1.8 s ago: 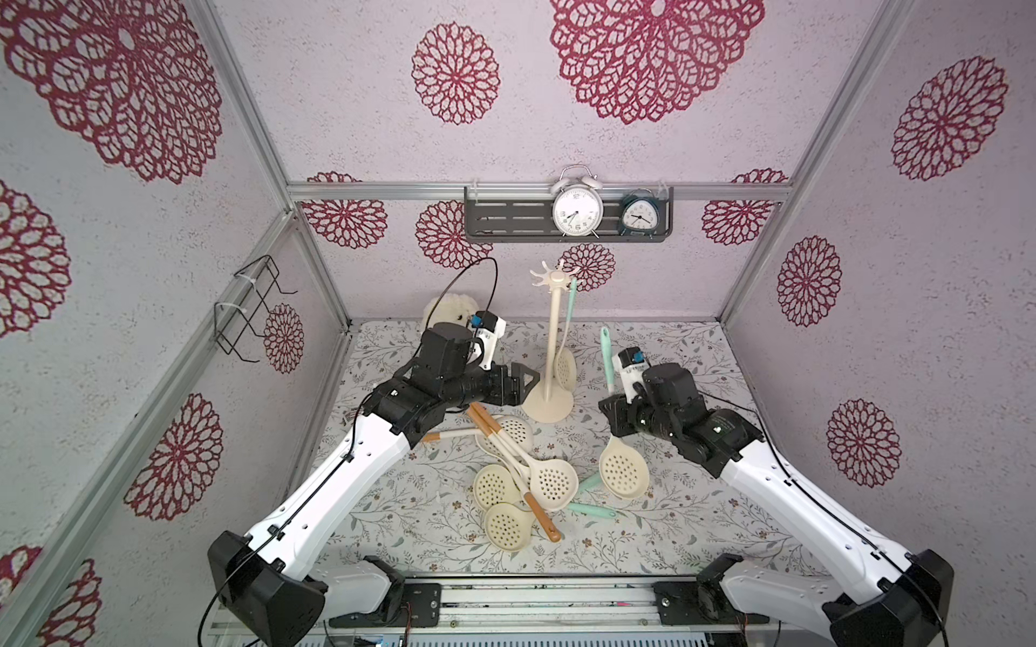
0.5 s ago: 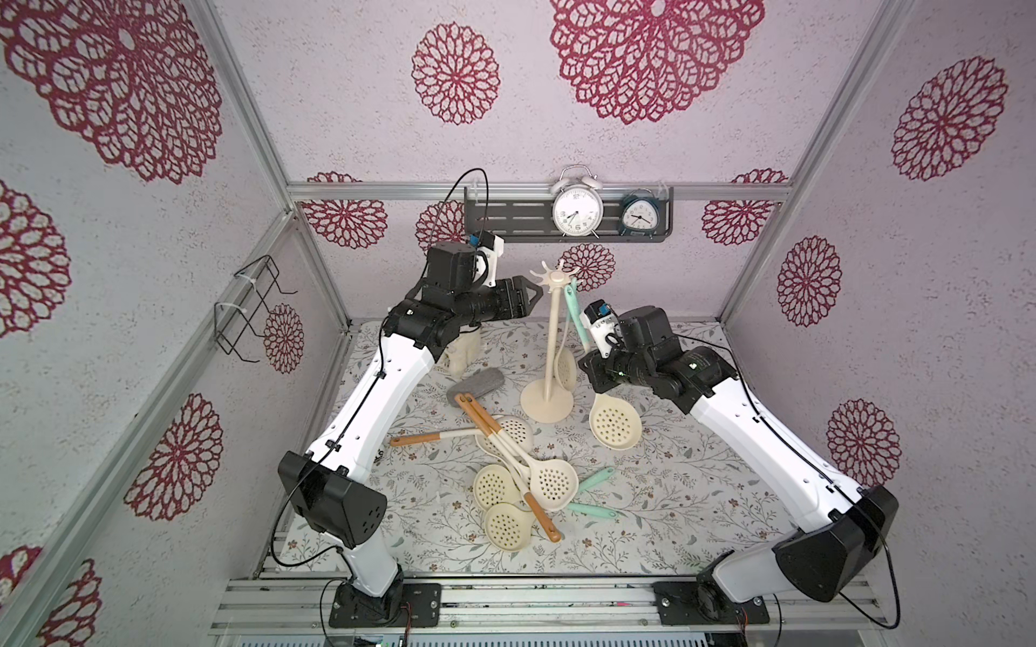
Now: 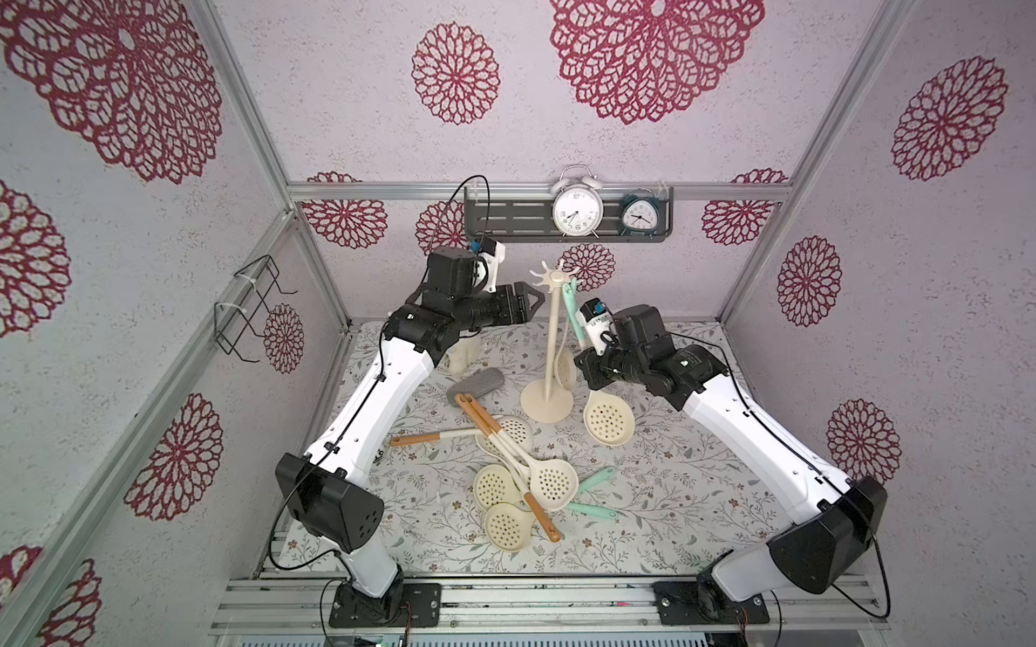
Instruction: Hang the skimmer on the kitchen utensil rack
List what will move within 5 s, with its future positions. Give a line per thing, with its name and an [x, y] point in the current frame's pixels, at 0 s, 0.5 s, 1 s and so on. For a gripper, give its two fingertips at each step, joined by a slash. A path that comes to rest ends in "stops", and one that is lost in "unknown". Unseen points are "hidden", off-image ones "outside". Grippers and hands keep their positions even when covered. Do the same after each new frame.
cream skimmer with mint handle: [596, 377] [568, 356] stops
cream skimmer with mint handle: [539, 510] [539, 510] [539, 510] [539, 510] [539, 510] [539, 510] [551, 504] [588, 487] [630, 440] [593, 437] [578, 446]
robot's left gripper: [514, 301]/[543, 297] [475, 353]/[508, 351] [490, 441]/[515, 441] [551, 463]/[564, 469] [556, 486]/[560, 487] [552, 483]/[555, 485] [542, 476]/[547, 478] [529, 403]/[554, 411] [566, 392]/[598, 411] [587, 399]/[607, 428] [596, 428]/[600, 441]
robot's right gripper: [576, 362]/[582, 359] [577, 388]/[611, 373] [593, 468]/[616, 468] [607, 465]/[624, 480] [605, 467]/[618, 481] [599, 467]/[606, 475] [604, 459]/[606, 461] [635, 422]/[640, 424] [679, 378]/[685, 378] [647, 356]/[650, 353] [636, 356]/[637, 353]

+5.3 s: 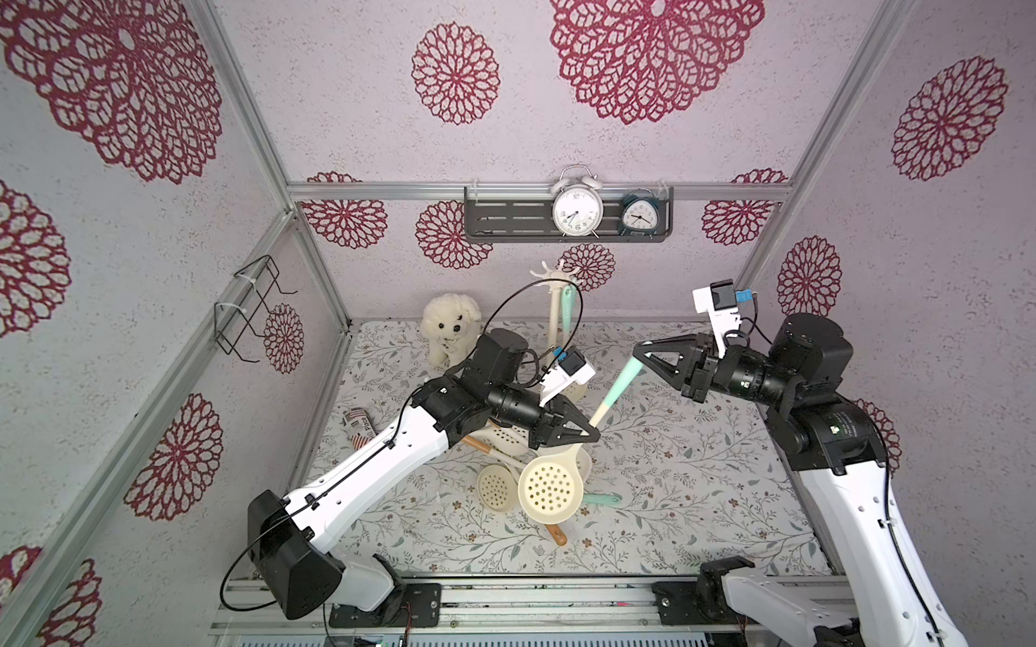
cream skimmer with mint handle: [575, 448] [546, 395] [544, 391] [546, 387] [546, 387] [547, 388] [565, 392] [610, 409] [581, 400] [576, 390] [576, 384]
robot's left gripper: [596, 433]/[597, 436] [553, 382]/[557, 384] [548, 375]/[552, 377] [549, 373]/[553, 375] [549, 374]/[553, 376] [550, 375]/[554, 377] [532, 370]/[567, 386] [490, 344]/[535, 352] [475, 307]/[512, 302] [486, 294]/[522, 289] [488, 307]/[522, 302]
robot's right gripper: [636, 350]/[637, 347] [625, 356]/[651, 352] [551, 358]/[575, 350] [540, 343]/[554, 339] [537, 336]/[545, 334] [538, 334]/[546, 331] [550, 336]/[556, 334] [592, 354]/[599, 352] [559, 346]/[566, 343] [557, 340]/[564, 337] [554, 335]/[562, 332]

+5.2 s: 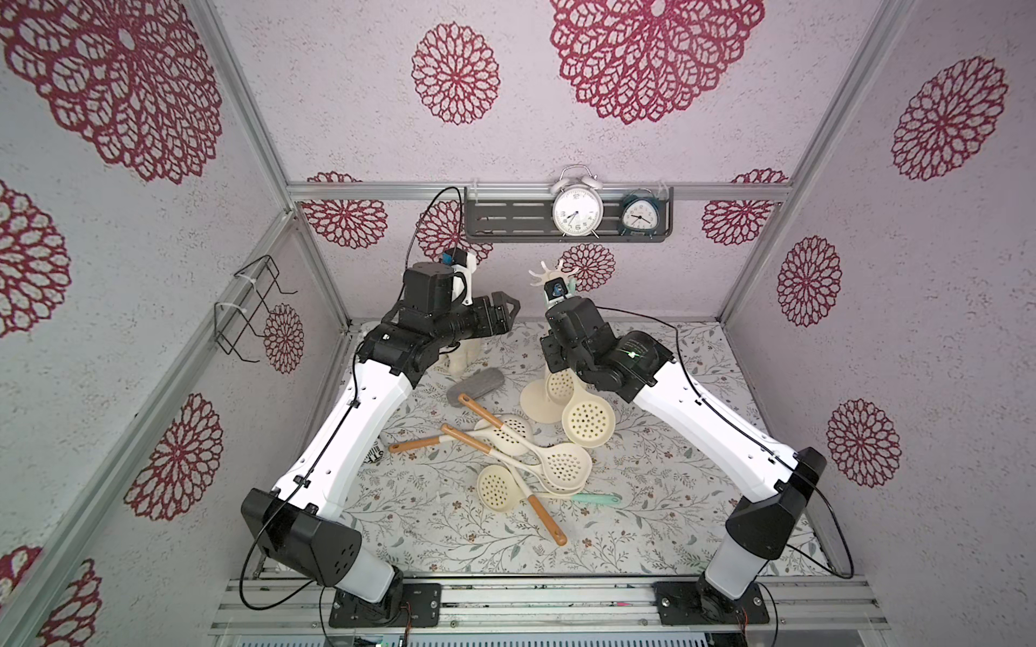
cream skimmer with mint handle: [565, 354] [565, 355] [566, 357] [567, 357] [567, 357] [580, 356] [565, 357] [568, 350] [568, 340] [573, 336] [580, 336]
cream skimmer with mint handle: [576, 382] [550, 368] [536, 364] [537, 365] [537, 364] [552, 362] [541, 366] [546, 359] [550, 352] [562, 355] [572, 349]
robot's left gripper: [483, 310]/[518, 305] [472, 331]/[509, 328] [495, 330]/[515, 333] [515, 319]/[529, 324] [533, 324]/[545, 330] [549, 336]/[558, 341] [550, 345]/[559, 349] [558, 334]/[563, 338] [550, 331]/[558, 335] [544, 327]/[554, 329] [552, 321]/[561, 322]
robot's right gripper: [556, 336]/[564, 333] [542, 337]/[560, 331] [611, 335]/[643, 330] [617, 358]/[641, 356] [621, 360]/[643, 357] [623, 364]/[645, 362] [623, 369]/[644, 367] [624, 370]/[645, 368] [624, 377]/[644, 375] [629, 381]/[649, 379] [642, 380]/[663, 380]

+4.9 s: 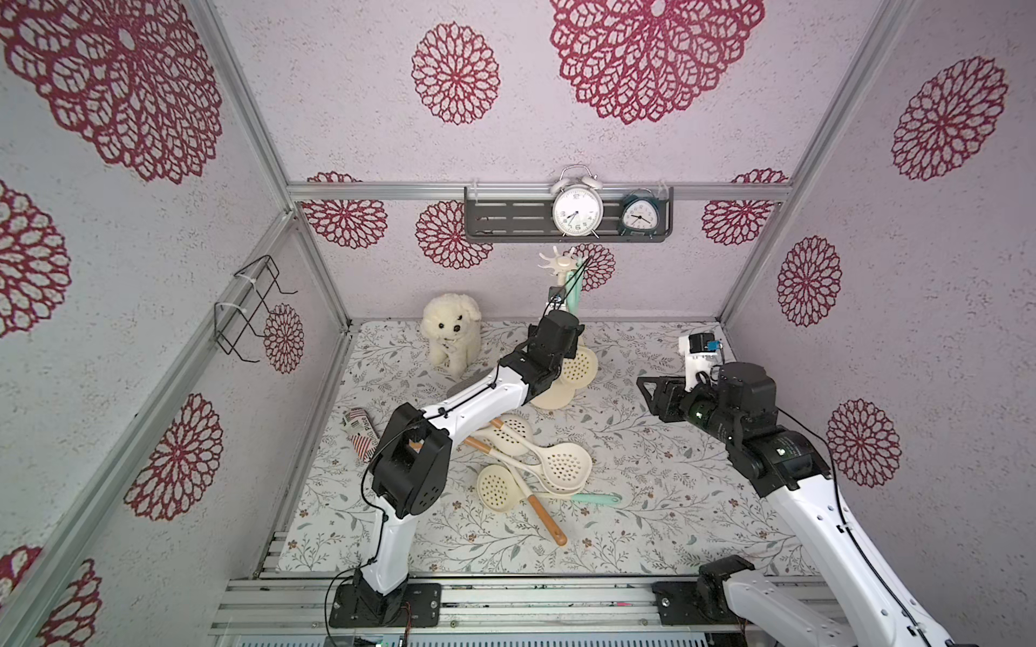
cream skimmer with mint handle: [570, 349] [588, 343] [592, 345] [587, 345] [586, 345] [586, 344] [587, 343] [588, 343] [582, 340] [588, 337] [595, 335]
robot's left gripper: [551, 321]/[560, 322] [559, 321]/[568, 321] [534, 331]/[577, 330] [527, 334]/[566, 346] [545, 322]/[565, 334] [550, 322]/[562, 329] [562, 320]/[568, 324] [567, 319]/[576, 325] [567, 316]/[573, 321] [568, 319]/[577, 322] [571, 315]/[580, 316]
robot's right gripper: [639, 381]/[659, 380] [652, 384]/[673, 386] [652, 387]/[673, 389] [623, 391]/[650, 386] [613, 365]/[638, 348] [615, 357]/[639, 340] [615, 357]/[639, 340] [617, 359]/[641, 342] [619, 362]/[642, 346] [624, 383]/[648, 370] [627, 392]/[652, 381]

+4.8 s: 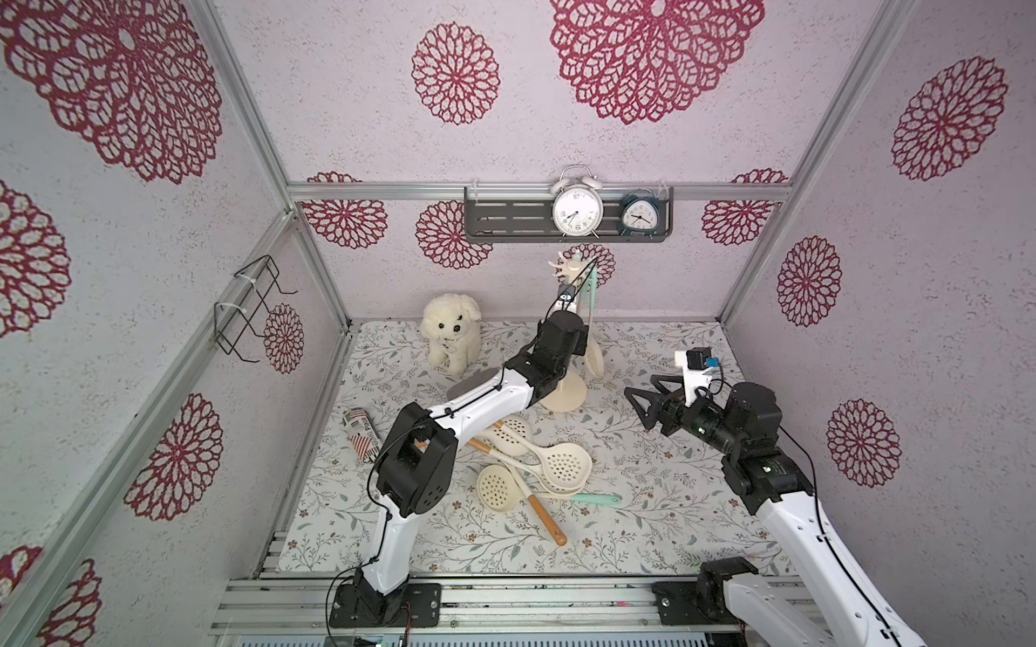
cream skimmer with mint handle: [534, 492] [534, 492] [534, 492] [534, 492] [534, 492] [537, 489] [546, 479] [560, 441] [555, 408] [551, 401] [550, 400]
cream skimmer with wooden handle: [523, 484] [523, 484] [523, 484] [523, 484] [523, 484] [525, 480] [531, 468] [534, 463] stops
robot's left gripper: [565, 314]/[574, 316] [566, 317]/[588, 319] [532, 338]/[575, 339] [491, 392]/[534, 393] [449, 479]/[491, 471] [463, 497]/[491, 489] [495, 474]/[499, 473] [518, 428]/[523, 427] [497, 410]/[501, 409] stops
robot's right gripper: [626, 390]/[651, 378] [630, 396]/[656, 387] [637, 417]/[664, 418] [603, 482]/[626, 483] [582, 483]/[605, 480] [573, 476]/[595, 471] [591, 467]/[613, 462] [658, 420]/[699, 425] [651, 404]/[684, 420] [639, 385]/[647, 405] [634, 378]/[635, 382]

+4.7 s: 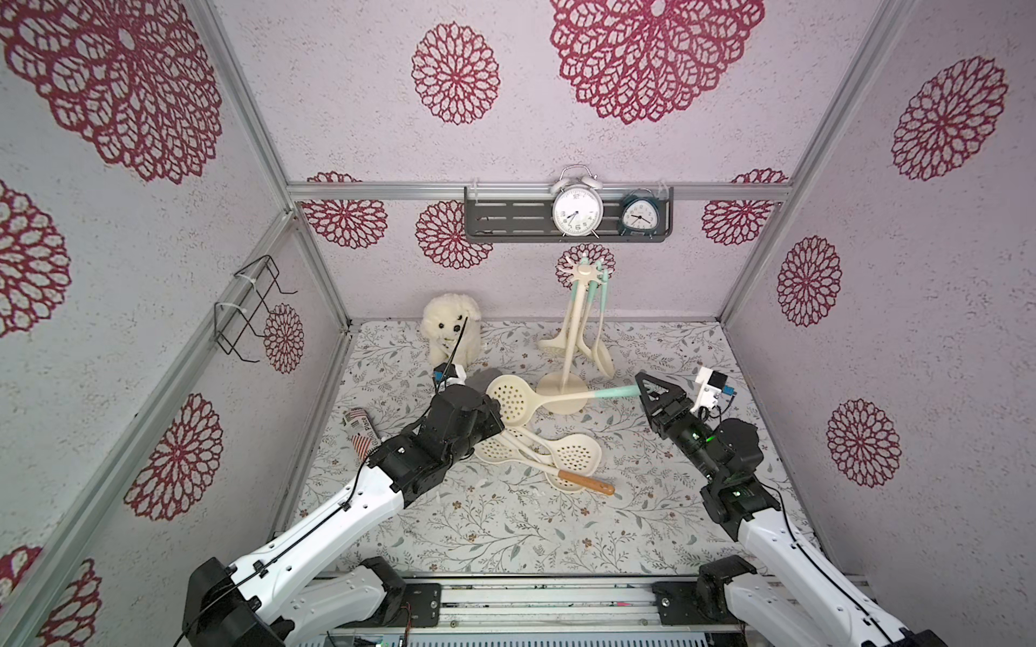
cream skimmer with mint handle: [549, 398] [552, 401] [562, 425] [560, 443] [557, 437] [555, 433] [549, 410] [558, 407] [574, 414] [598, 419] [647, 414]
robot's left gripper: [495, 406]/[498, 404] [482, 410]/[506, 399] [494, 388]/[528, 401] [544, 400]/[561, 422] [572, 421]/[576, 429] [562, 412]/[564, 414] [546, 389]/[549, 390] [553, 386]/[556, 388] [555, 387]/[559, 388] [527, 382]/[566, 393] [510, 353]/[550, 359]
robot's right gripper: [638, 375]/[640, 388] [636, 376]/[637, 378] [615, 366]/[618, 364] [609, 375]/[610, 372] [612, 368]/[613, 365] [622, 366]/[641, 348] [585, 364]/[609, 357] [548, 358]/[566, 355] [548, 351]/[555, 350] [599, 372]/[605, 371] [622, 370]/[628, 367]

